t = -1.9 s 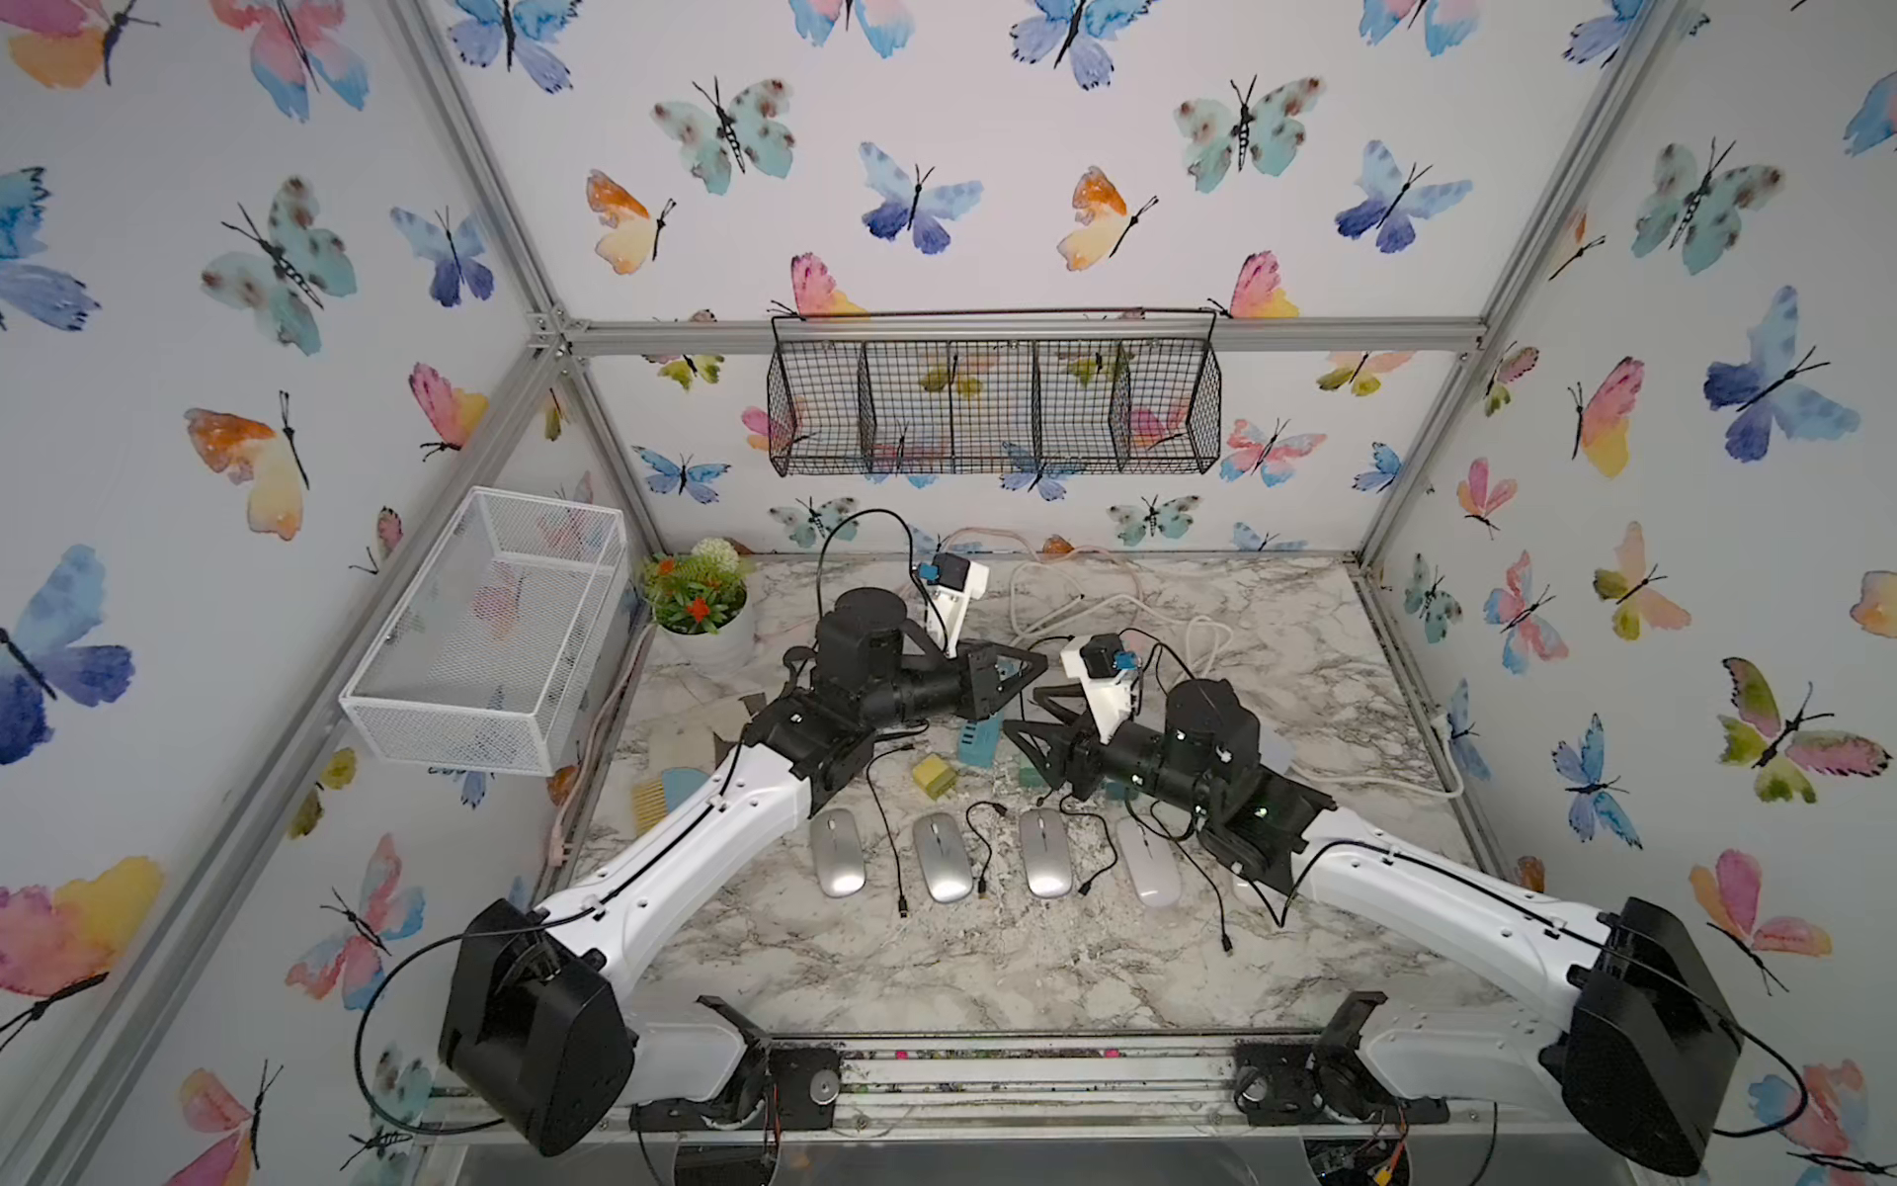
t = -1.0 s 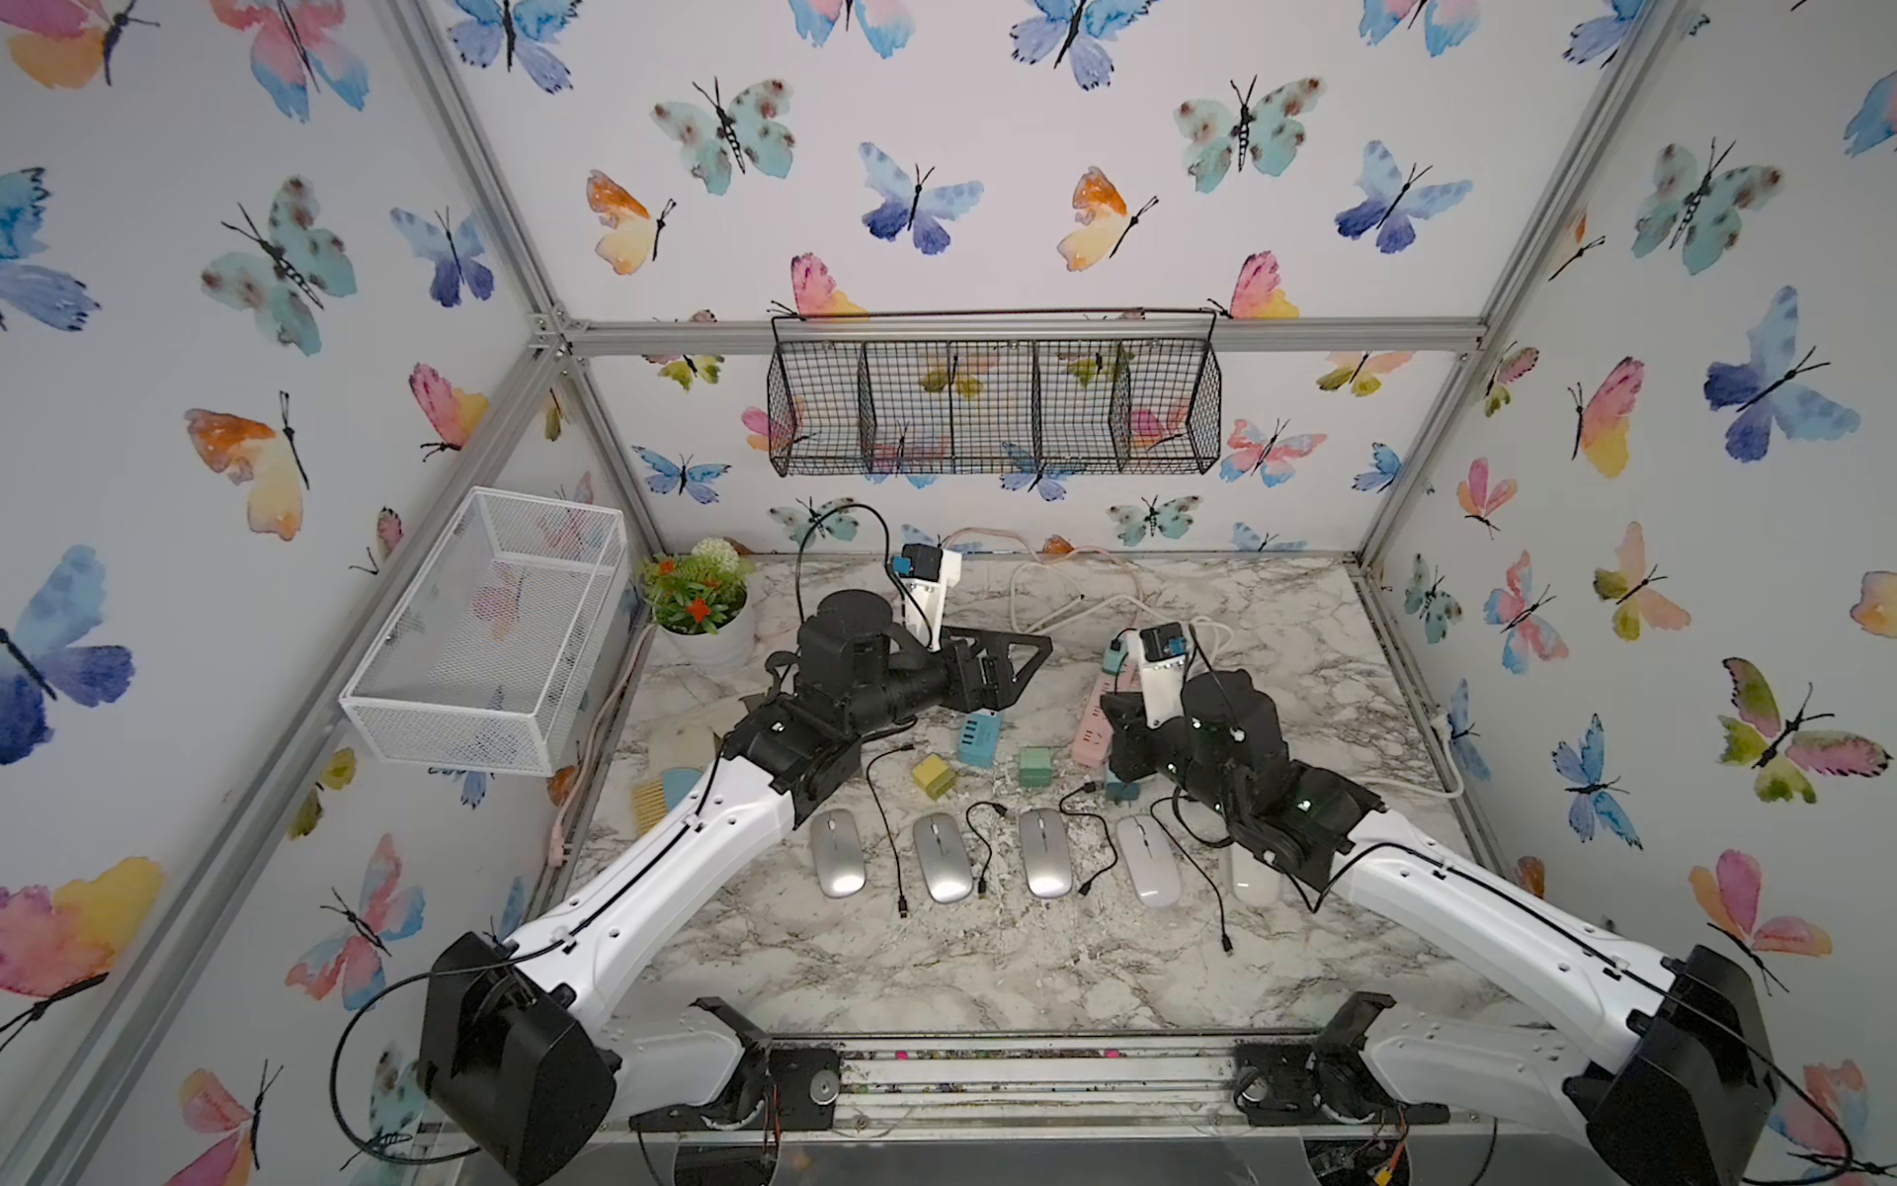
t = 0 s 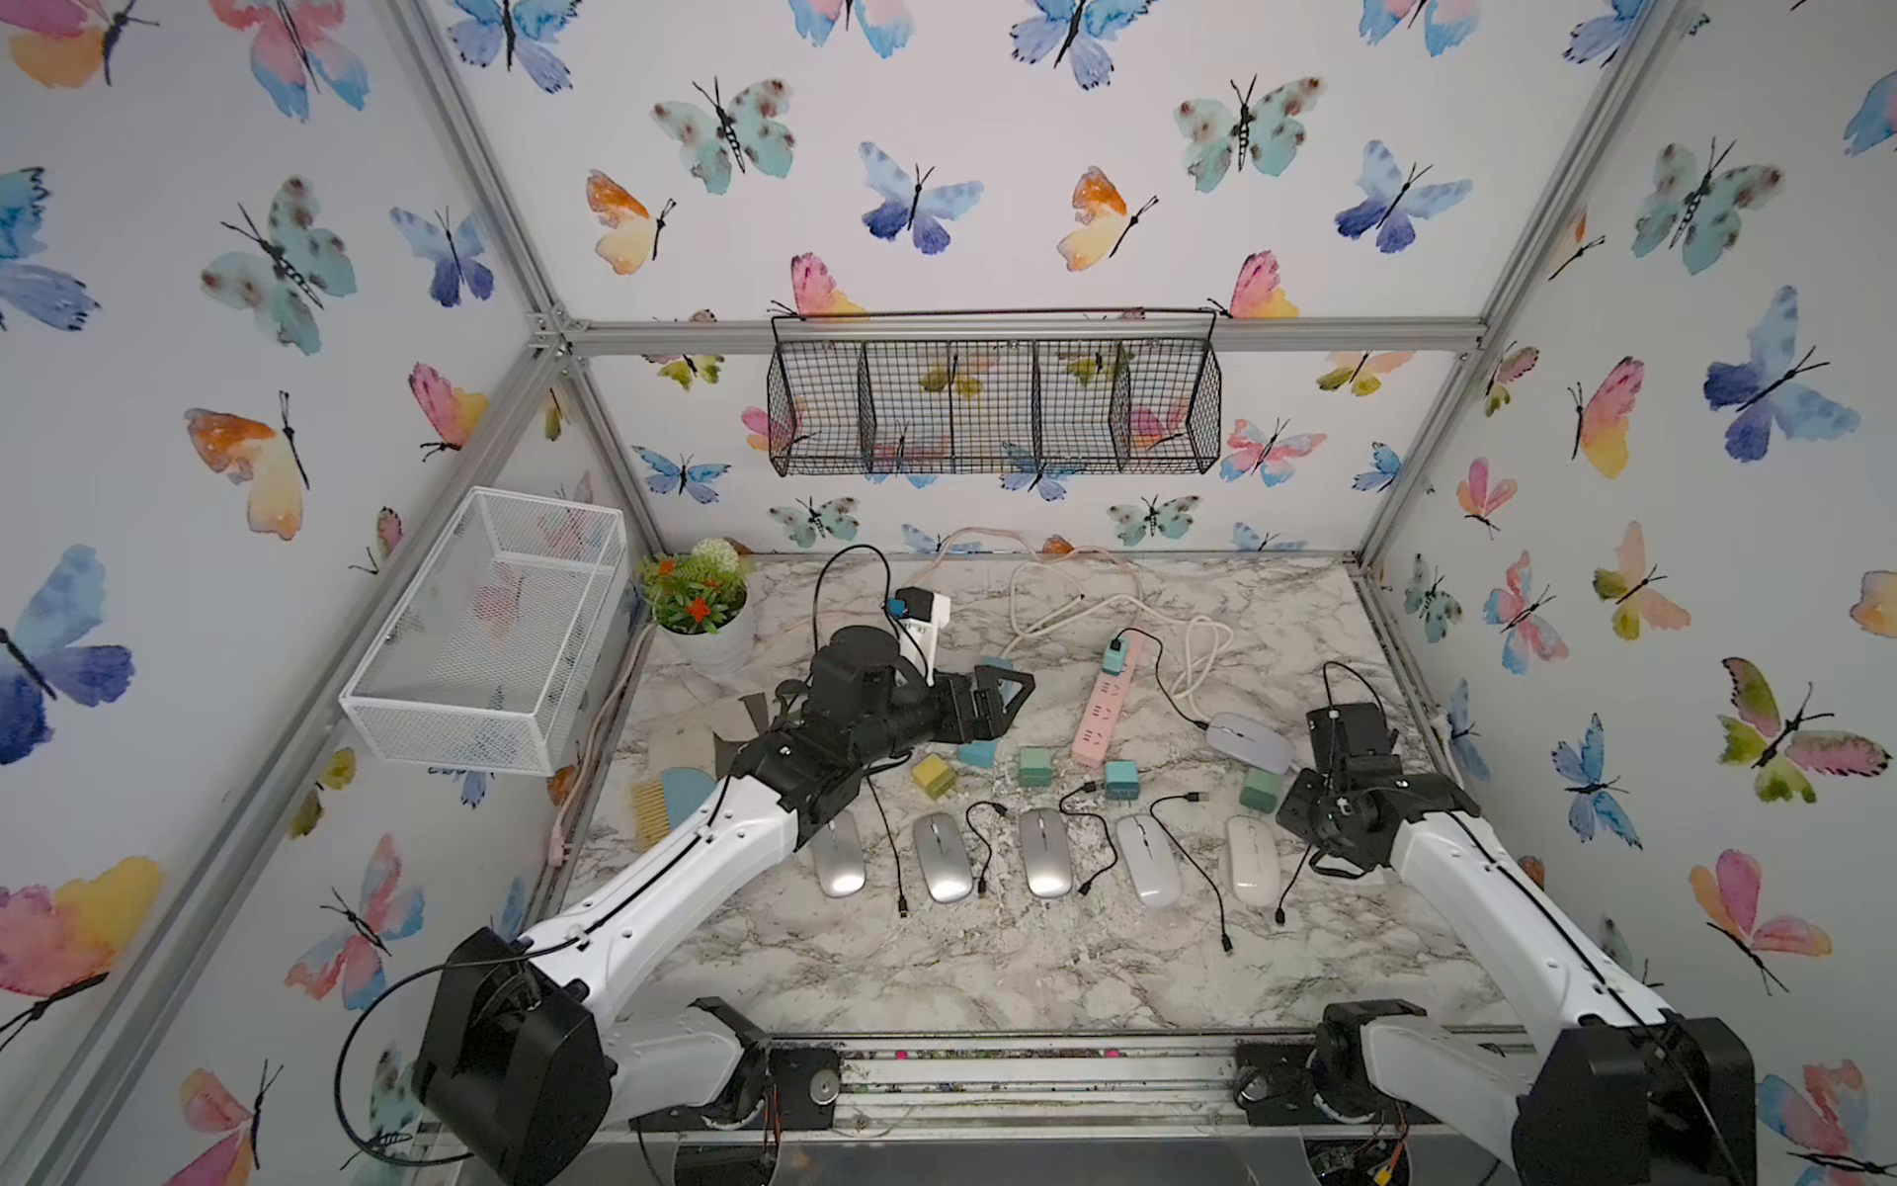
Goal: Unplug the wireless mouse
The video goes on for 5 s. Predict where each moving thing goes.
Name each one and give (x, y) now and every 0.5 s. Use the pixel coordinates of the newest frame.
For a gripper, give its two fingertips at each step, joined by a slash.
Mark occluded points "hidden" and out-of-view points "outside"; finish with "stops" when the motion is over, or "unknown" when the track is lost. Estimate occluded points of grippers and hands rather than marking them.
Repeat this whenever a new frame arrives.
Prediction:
lavender wireless mouse: (1251, 741) (1251, 741) (1251, 741) (1251, 741) (1251, 741) (1251, 741) (1257, 744) (1260, 744) (1255, 749) (1247, 755) (1202, 763)
robot's left gripper: (973, 682)/(1033, 682) (948, 697)/(1009, 692) (948, 705)/(1008, 700) (969, 697)/(1027, 699) (946, 705)/(997, 698) (943, 710)/(995, 701) (946, 708)/(998, 697) (949, 705)/(1001, 694) (950, 705)/(1001, 694) (950, 706)/(1001, 695) (956, 722)/(1006, 709)
robot's right gripper: (1319, 818)/(1321, 819) (1299, 842)/(1316, 852) (1275, 768)/(1350, 804) (1227, 723)/(1302, 734) (1218, 760)/(1289, 753) (1224, 757)/(1290, 739) (1222, 746)/(1284, 725) (1216, 743)/(1262, 728) (1219, 732)/(1255, 722) (1212, 724)/(1249, 719) (1176, 729)/(1213, 729)

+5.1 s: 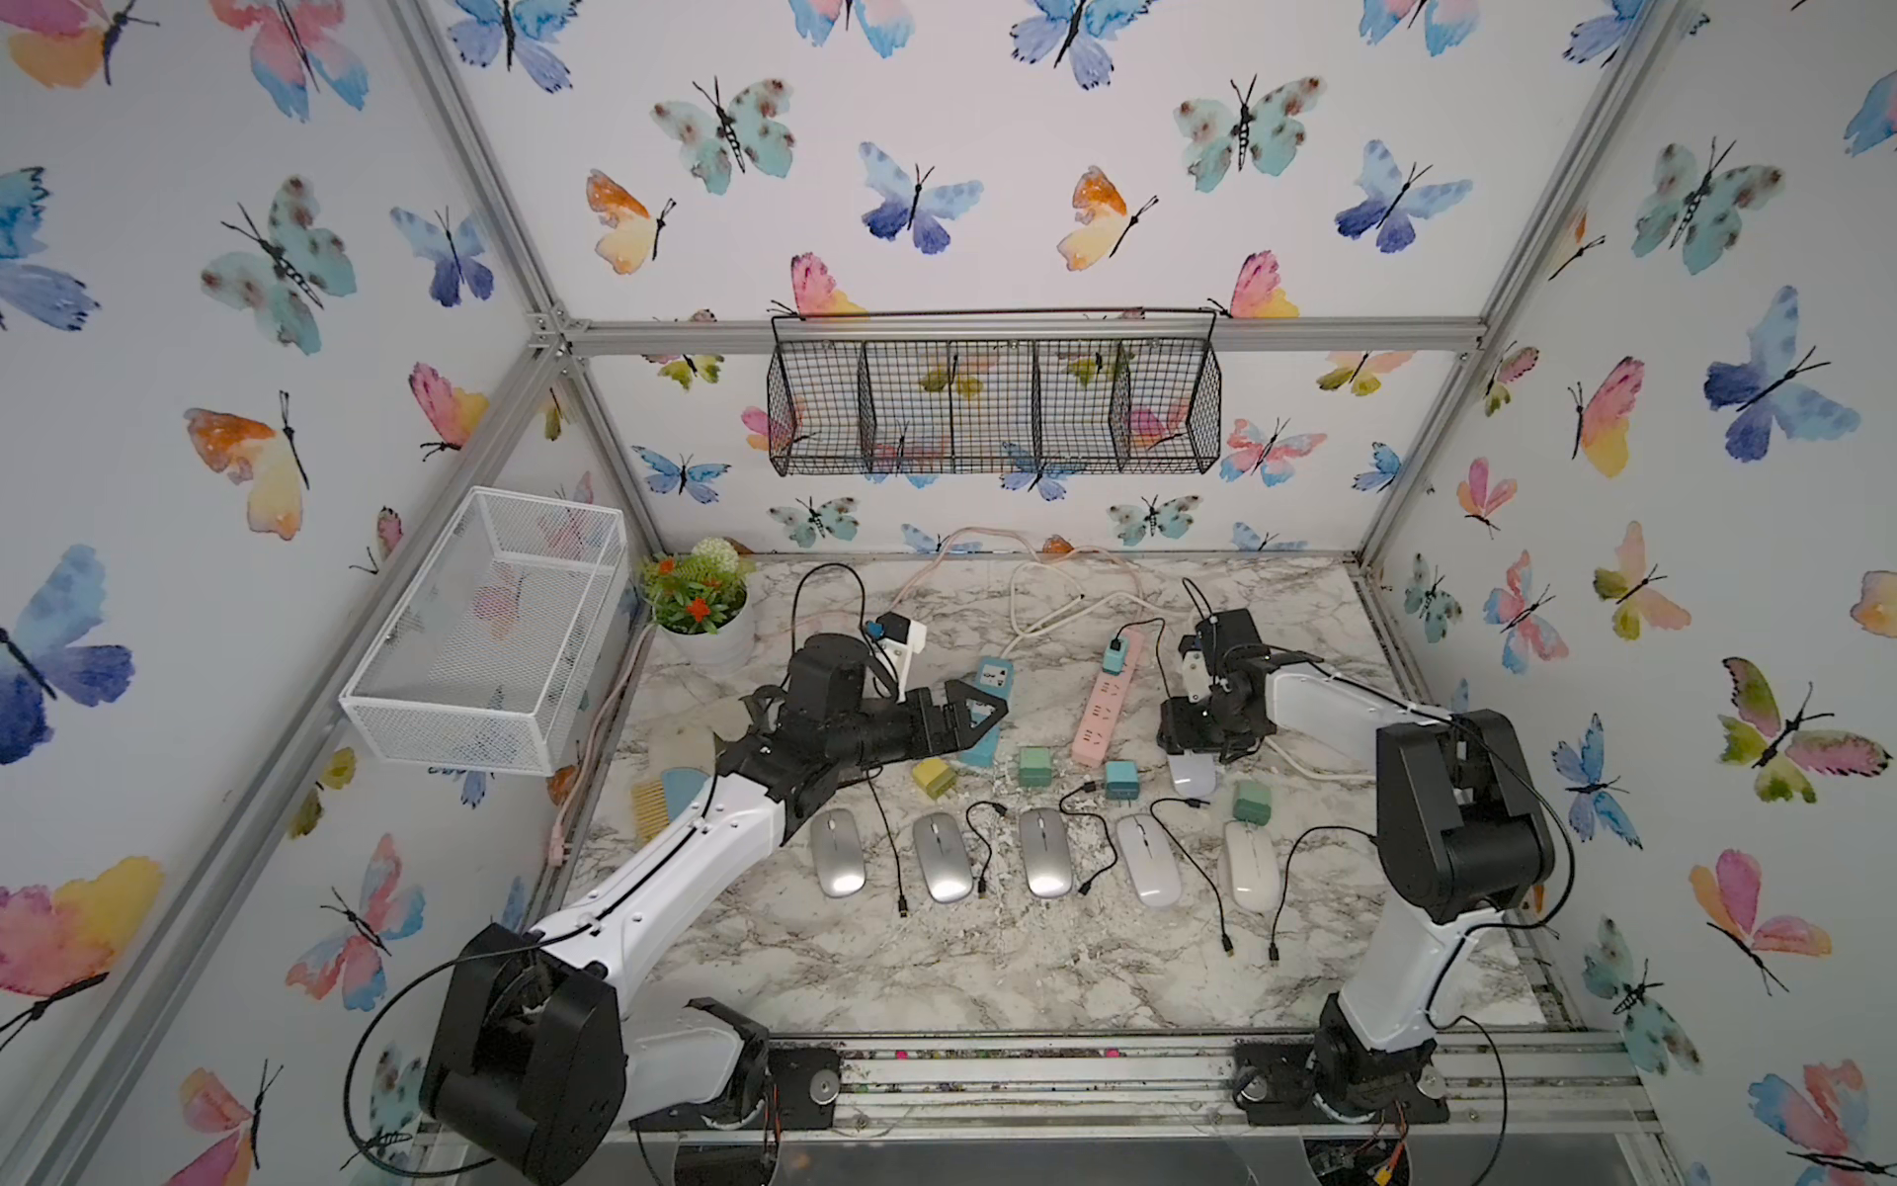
lavender wireless mouse: (1192, 765) (1192, 768) (1192, 765) (1192, 757) (1190, 745) (1181, 725) (1157, 725) (1147, 739) stops
robot's left gripper: (955, 721)/(1006, 708) (960, 717)/(1030, 724) (988, 747)/(1061, 767) (983, 751)/(1056, 770) (980, 753)/(1054, 771) (966, 725)/(1033, 727) (999, 727)/(1055, 719) (1059, 711)/(1101, 702) (1109, 700)/(1142, 693) (1126, 688)/(1137, 686) (1134, 683)/(1137, 683)
robot's right gripper: (1165, 735)/(1202, 734) (1153, 747)/(1210, 742) (1162, 756)/(1210, 749) (1162, 769)/(1209, 760) (1166, 766)/(1205, 758) (1165, 743)/(1205, 736) (1141, 746)/(1178, 731) (1133, 765)/(1169, 746) (1133, 773)/(1170, 754) stops

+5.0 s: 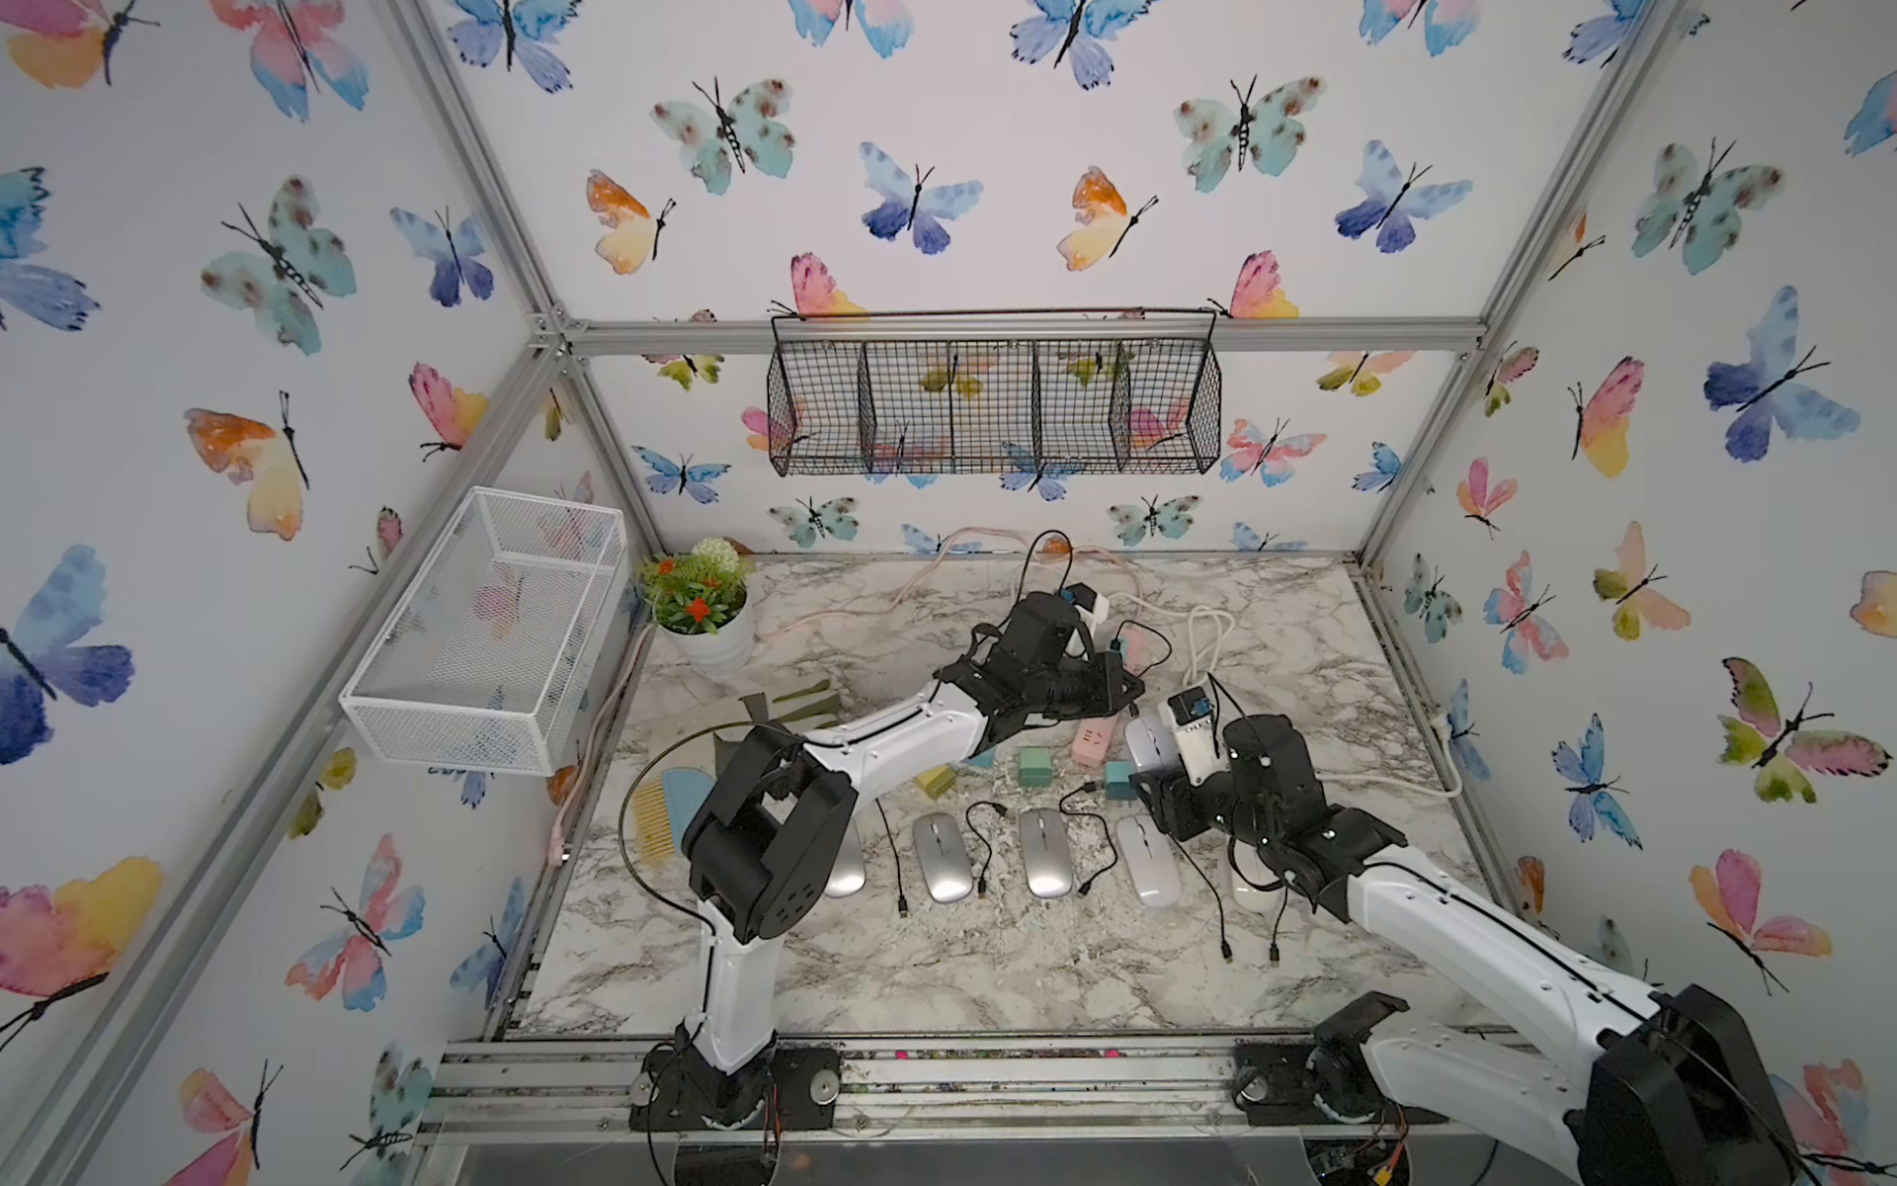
lavender wireless mouse: (1150, 741) (1164, 769) (1207, 753) (1221, 734) (1206, 724) (1229, 718) (1231, 727) (1220, 729) stops
black USB cable: (1147, 652) (1144, 642) (1141, 651) (1133, 653) (1127, 658) (1123, 661) (1121, 665) (1115, 675) (1107, 695) stops
robot's left gripper: (1134, 683)/(1137, 683) (1124, 640)/(1127, 640) (1114, 683)/(1117, 683) (1103, 685)/(1105, 685) (1096, 685)/(1099, 685) (1093, 691)/(1096, 691) (1094, 691)/(1097, 691) (1088, 707)/(1090, 707) (1063, 684)/(1095, 684) (1075, 668)/(1099, 671) (1082, 647)/(1126, 660)
robot's right gripper: (1134, 778)/(1171, 762) (1139, 812)/(1176, 801) (1208, 743)/(1253, 750) (1198, 736)/(1237, 743) (1167, 715)/(1203, 720) (1228, 696)/(1267, 705) (1201, 716)/(1238, 721) (1189, 718)/(1247, 723) (1209, 701)/(1266, 714) stops

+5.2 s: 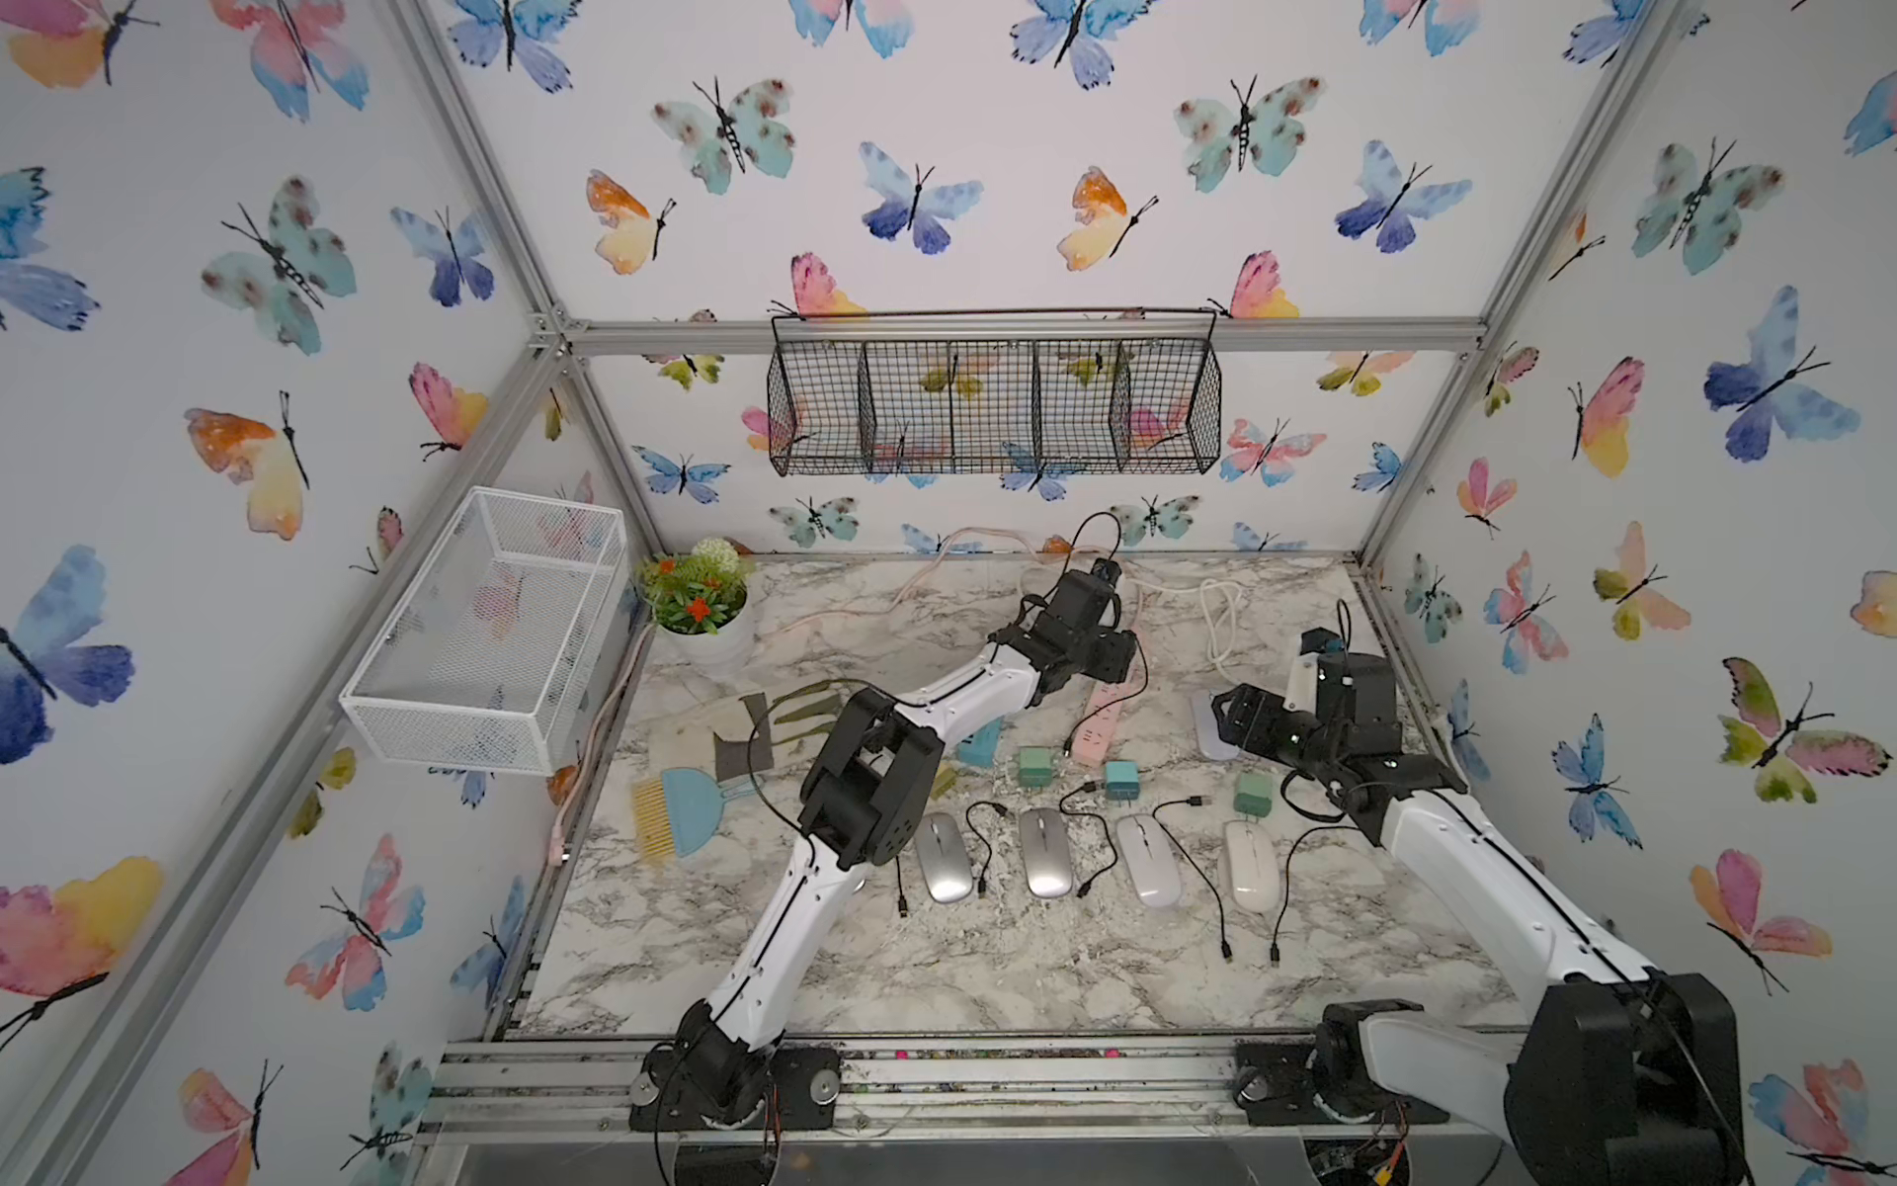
black USB cable: (1114, 694) (1114, 694) (1094, 685) (1077, 683) (1064, 682) (1063, 682) (1058, 679) (1060, 663) (1065, 644) (1049, 646) (1023, 672)
pink power strip: (1106, 700) (1106, 700) (1091, 700) (1081, 698) (1073, 697) stops
teal USB charger: hidden hidden hidden hidden (1079, 652) (1077, 653) (1069, 652) (1065, 636) (1065, 619) (1055, 604) (1035, 618)
robot's left gripper: (1090, 633)/(1131, 646) (1095, 631)/(1127, 642) (1104, 636)/(1119, 641) (1082, 633)/(1096, 633) (1072, 637)/(1084, 634) (1071, 636)/(1084, 633) (1054, 636)/(1067, 633) (1044, 637)/(1057, 634) (1053, 591)/(1069, 591) (1031, 576)/(1048, 577) (1014, 604)/(1031, 605)
robot's right gripper: (1219, 700)/(1267, 716) (1214, 703)/(1261, 719) (1210, 702)/(1255, 719) (1143, 706)/(1175, 723) (1101, 659)/(1126, 680) (1087, 654)/(1100, 667) (1081, 655)/(1090, 666) (1074, 657)/(1083, 667) (1071, 655)/(1080, 665) (1054, 651)/(1062, 659) (1074, 657)/(1088, 667)

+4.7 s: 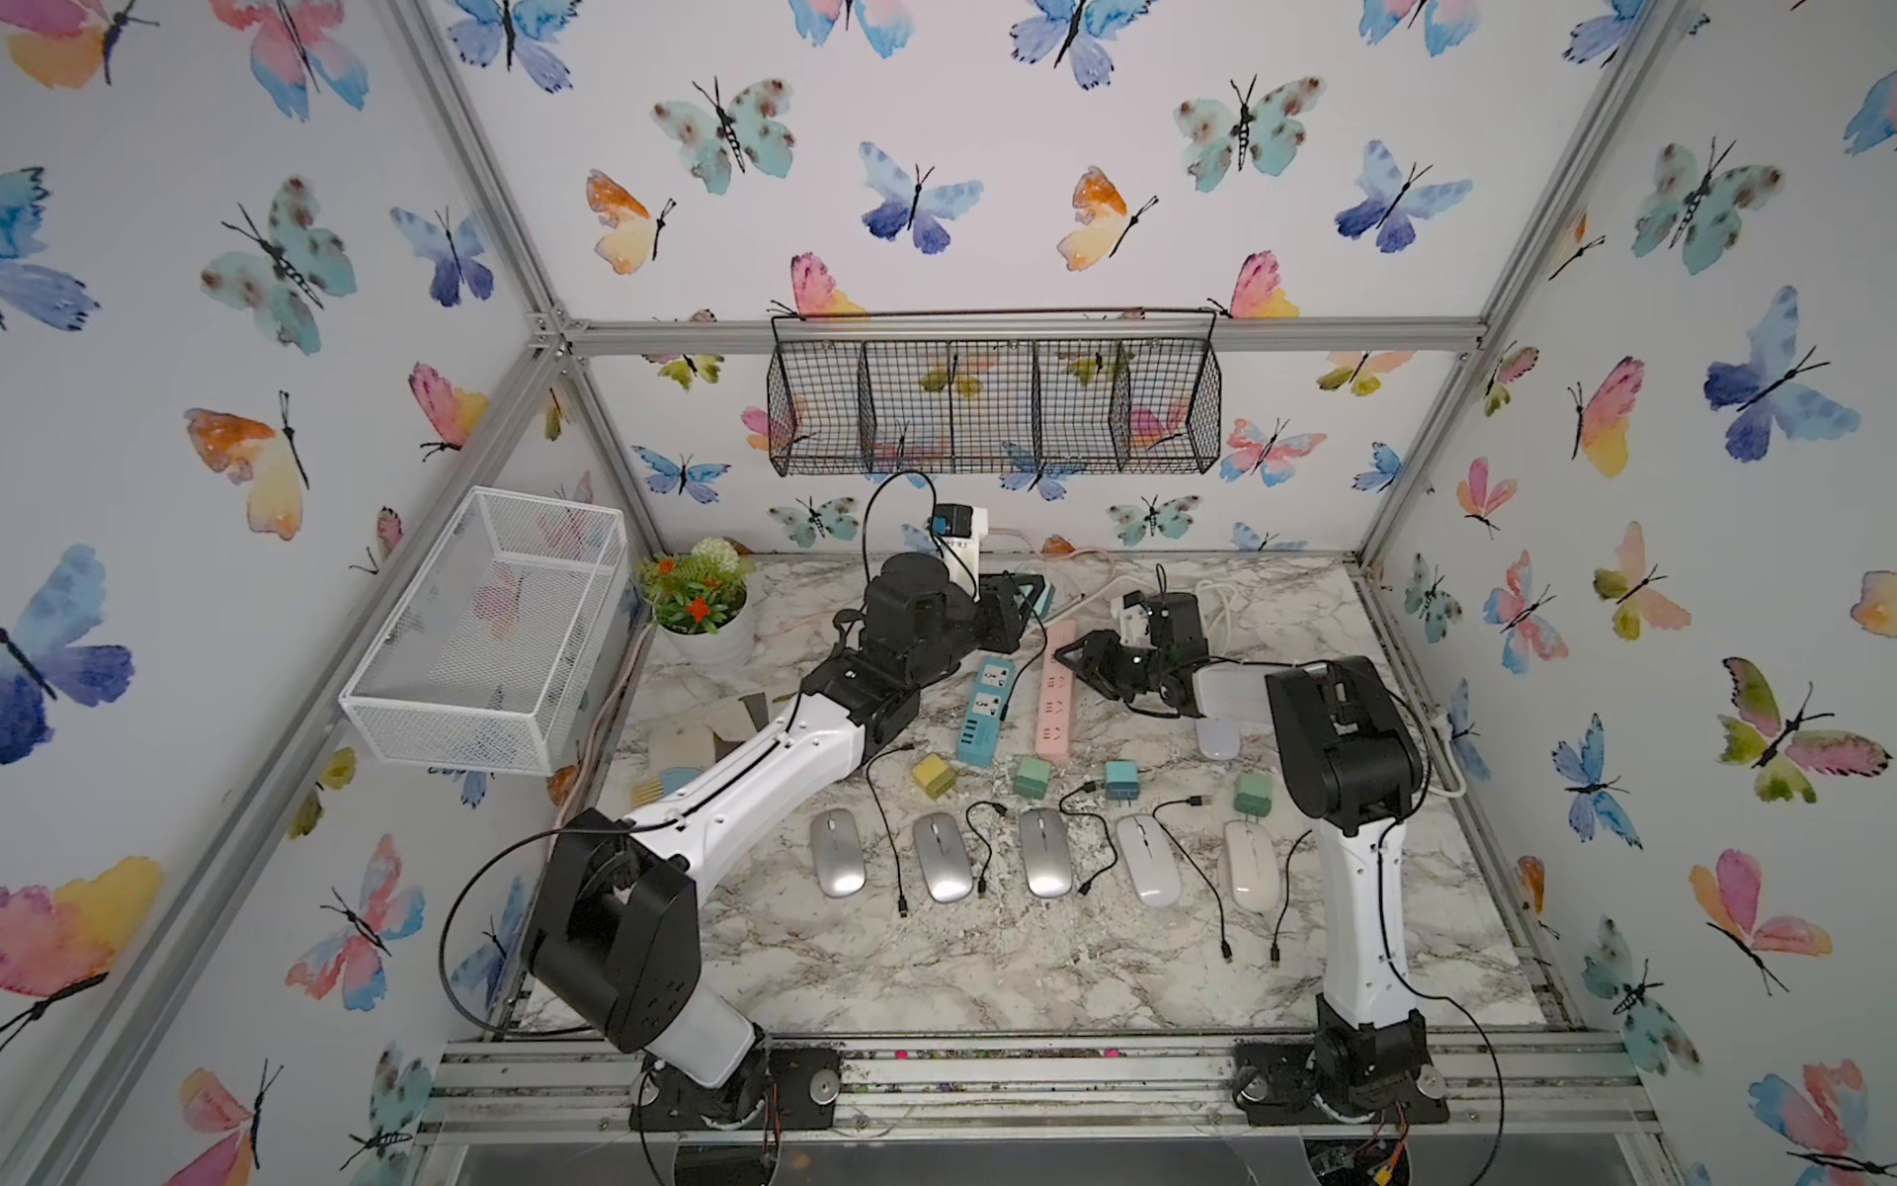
black USB cable: (1031, 658) (1017, 682) (1002, 694) (978, 703) (975, 709) (975, 709) (976, 694) (977, 679) (967, 669) (915, 661) (915, 686)
teal USB charger: (1040, 602) (1031, 629) (1026, 632) (1020, 646) (1014, 661) (1014, 661) (1017, 661) (1021, 661) (1024, 663) (1038, 676) (1082, 679)
robot's left gripper: (1021, 579)/(1038, 581) (1016, 607)/(1033, 609) (1009, 609)/(1023, 610) (1006, 626)/(1017, 626) (1012, 639)/(1023, 640) (1014, 641)/(1024, 643) (997, 638)/(1017, 641) (993, 634)/(1010, 637) (1003, 639)/(1007, 640) (933, 600)/(937, 601) (929, 628)/(935, 628)
robot's right gripper: (1056, 649)/(1071, 662) (1078, 658)/(1093, 666) (1059, 644)/(1118, 624) (1016, 707)/(1064, 652) (1006, 674)/(1049, 625) (1005, 666)/(1031, 635) (1012, 667)/(1038, 637) (1015, 667)/(1041, 637) (1014, 668)/(1041, 638) (1029, 691)/(1053, 662) (1085, 688)/(1114, 675)

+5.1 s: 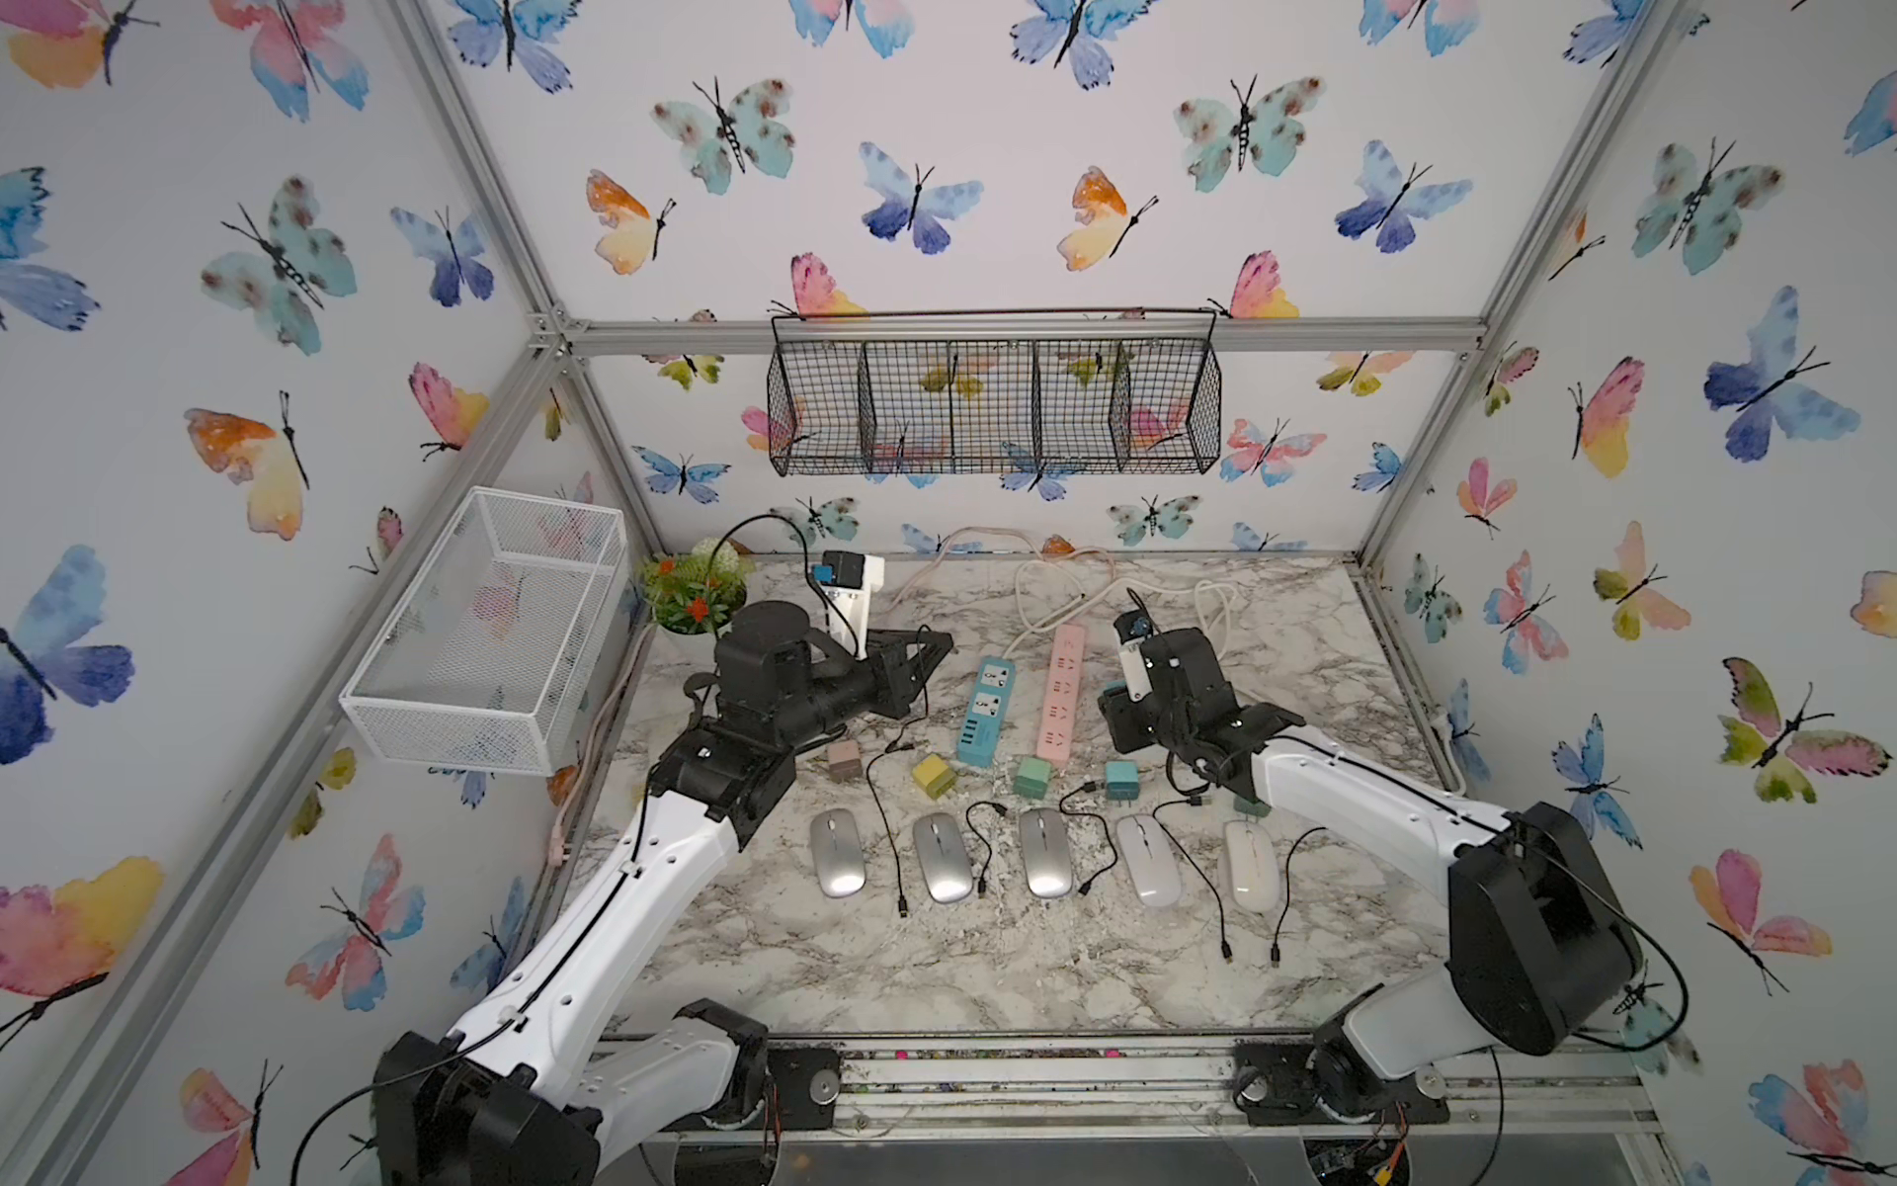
black USB cable: (922, 697) (975, 748) (1007, 781) (998, 776) (995, 758) (991, 710) (1006, 680) (1017, 673) (1026, 675) (1040, 678) (1085, 652)
robot's left gripper: (940, 639)/(947, 639) (1005, 706)/(1013, 708) (1023, 732)/(1031, 735) (1020, 731)/(1027, 734) (1017, 728)/(1025, 730) (985, 661)/(994, 662) (1014, 622)/(1022, 622) (1025, 620)/(1033, 620) (1025, 622)/(1033, 622) (988, 639)/(1027, 639) (875, 698)/(951, 695)
robot's right gripper: (1102, 698)/(1131, 689) (1147, 664)/(1176, 664) (1159, 653)/(1185, 654) (1177, 652)/(1204, 654) (1158, 650)/(1212, 654) (1131, 620)/(1180, 612) (1068, 697)/(1101, 661) (1025, 687)/(1047, 658) (1015, 683)/(1017, 679) (1031, 669)/(1032, 668) (1095, 626)/(1096, 626)

